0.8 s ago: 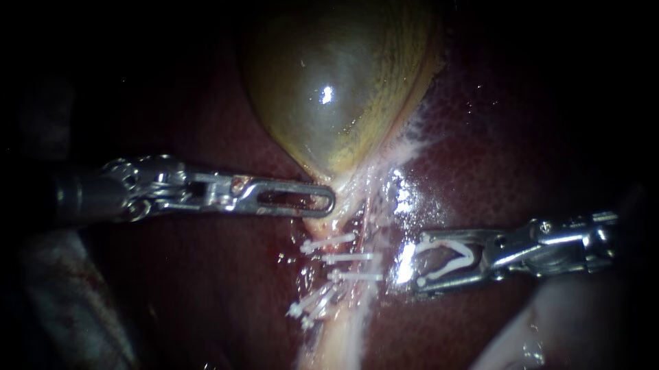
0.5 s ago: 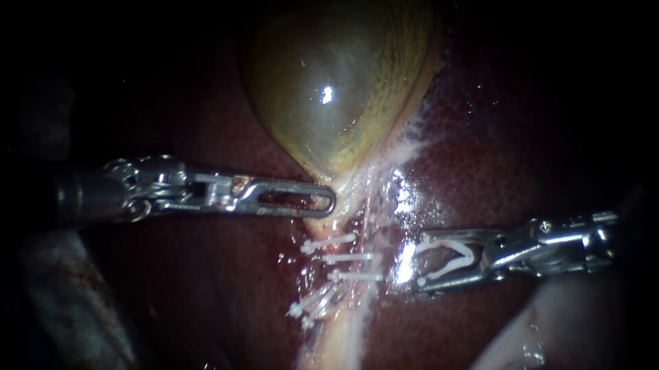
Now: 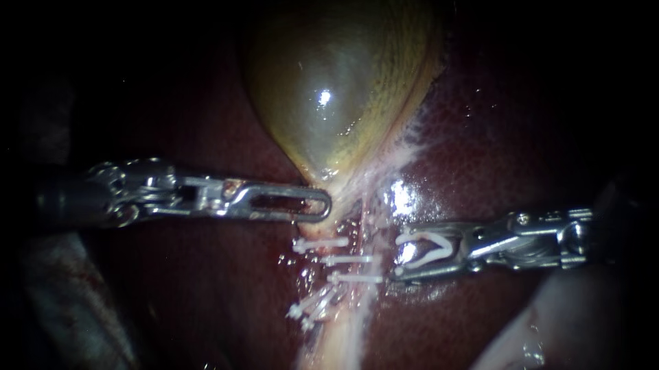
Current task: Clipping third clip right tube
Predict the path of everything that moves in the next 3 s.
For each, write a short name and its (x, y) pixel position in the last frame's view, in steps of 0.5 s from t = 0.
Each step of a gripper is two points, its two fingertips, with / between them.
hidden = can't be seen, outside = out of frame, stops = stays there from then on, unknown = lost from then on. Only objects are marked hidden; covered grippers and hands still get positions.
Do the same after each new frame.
white surgical clip: (425, 252) (403, 242) (391, 235) (382, 229) (367, 225) (352, 224) (348, 225)
white surgical clip: (320, 244) (308, 241) (302, 242) stops
left gripper: (331, 205)/(326, 208) (319, 202)/(315, 205) (314, 201)/(309, 205) stops
right gripper: (398, 232)/(392, 277) (377, 226)/(369, 265) (366, 220)/(356, 256) (359, 216)/(347, 252) (345, 214)/(332, 250) (328, 216)/(319, 250) (323, 220)/(320, 246)

